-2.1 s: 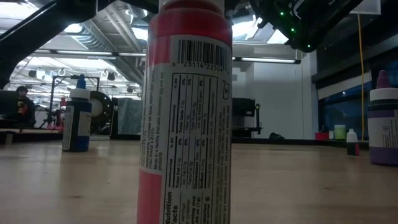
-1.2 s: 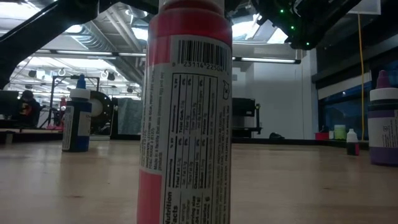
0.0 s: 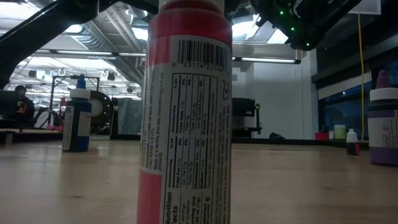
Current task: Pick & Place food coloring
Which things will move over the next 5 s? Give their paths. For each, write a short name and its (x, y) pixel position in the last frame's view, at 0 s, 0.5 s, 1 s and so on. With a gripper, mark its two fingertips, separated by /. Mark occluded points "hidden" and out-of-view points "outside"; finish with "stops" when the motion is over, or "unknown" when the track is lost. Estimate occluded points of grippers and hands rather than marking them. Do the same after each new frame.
small teal food coloring bottle: hidden (351, 149) (349, 149) (349, 149) (349, 149) (349, 149) (348, 149) (345, 149) (342, 149) (340, 149) (325, 140)
left gripper: (210, 17)/(205, 10) (201, 12)/(196, 5) outside outside outside outside outside outside outside outside outside
right gripper: (215, 16)/(220, 21) (224, 9)/(232, 18) (245, 35)/(259, 37) (286, 73)/(306, 69) (324, 107)/(349, 101) (332, 125)/(358, 123) (331, 139)/(356, 139) (329, 145)/(353, 146) (328, 149)/(351, 150) (327, 153)/(349, 154) (317, 144)/(332, 146)

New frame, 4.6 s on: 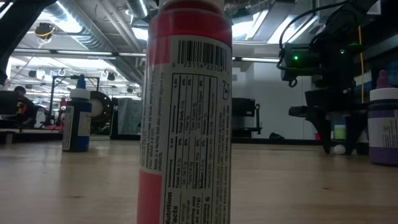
small teal food coloring bottle: (339, 149) (322, 138) (304, 128) (256, 82) (237, 43) (233, 39) hidden hidden hidden hidden hidden
left gripper: outside outside outside outside outside (193, 14)/(211, 6) (204, 27)/(221, 20) (214, 33)/(224, 29) (218, 34)/(223, 31) (213, 30)/(217, 28) (202, 24)/(207, 22)
right gripper: (327, 154)/(348, 154) (315, 142)/(328, 144) (302, 131)/(308, 134) (254, 85)/(259, 88) (236, 45)/(240, 49) (233, 42)/(237, 45) (232, 42)/(236, 45) (231, 42)/(236, 44) (231, 41)/(236, 45) (239, 36)/(245, 40) (255, 29)/(261, 31)

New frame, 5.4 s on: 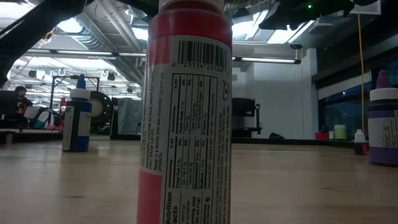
left gripper: (192, 22)/(197, 20) (185, 34)/(190, 32) (183, 47)/(188, 45) (183, 49)/(188, 47) (182, 50)/(190, 48) (178, 50)/(195, 48) (174, 40)/(194, 38) (170, 23)/(193, 21) (169, 19)/(193, 16) stops
right gripper: (258, 26)/(273, 27) (257, 15)/(275, 21) (259, 16)/(277, 22) (259, 16)/(277, 22) (259, 16)/(277, 22) (259, 16)/(277, 22) (263, 22)/(281, 27) (286, 40)/(301, 46) (311, 55)/(329, 59) (331, 65)/(352, 68) (324, 64)/(345, 66)

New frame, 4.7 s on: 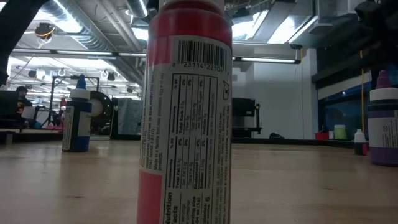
right gripper: (336, 67)/(359, 69) (316, 63)/(336, 64) (328, 82)/(348, 87) (352, 100)/(375, 106) (370, 120)/(392, 126) (368, 136)/(391, 141) (363, 142)/(386, 146) (359, 147)/(381, 151) (355, 152)/(375, 155) (353, 151)/(368, 155) (351, 150)/(361, 154)

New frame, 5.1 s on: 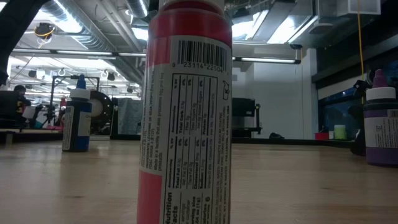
small pink food coloring bottle: (359, 142) (349, 128) (326, 77) (305, 48) hidden hidden hidden hidden hidden hidden hidden
left gripper: (169, 19)/(193, 16) (169, 19)/(193, 16) (169, 19)/(193, 16) (169, 19)/(193, 16) (173, 20)/(196, 17) (178, 23)/(200, 19) (184, 25)/(205, 20) (192, 28)/(209, 23) (200, 30)/(209, 26) (203, 30)/(208, 27) (199, 30)/(204, 27)
right gripper: (351, 149)/(359, 154) (344, 137)/(349, 139) (319, 86)/(325, 88) (298, 57)/(303, 59) (273, 44)/(278, 47) (245, 42)/(250, 44) (218, 39)/(222, 42) (206, 39)/(211, 41) (206, 39)/(211, 41) (205, 37)/(214, 41) (214, 35)/(226, 40)

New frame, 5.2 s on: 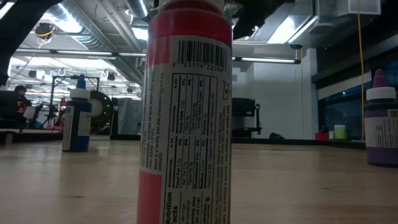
left gripper: (196, 30)/(201, 27) (188, 35)/(193, 33) (183, 49)/(188, 47) (180, 67)/(185, 65) (178, 83)/(183, 81) (176, 90)/(181, 88) (174, 94)/(179, 93) (172, 97)/(177, 95) (171, 100)/(176, 98) (170, 100)/(177, 98) (168, 100)/(180, 98)
right gripper: (221, 35)/(233, 40) (244, 33)/(251, 38) (249, 32)/(255, 37) stops

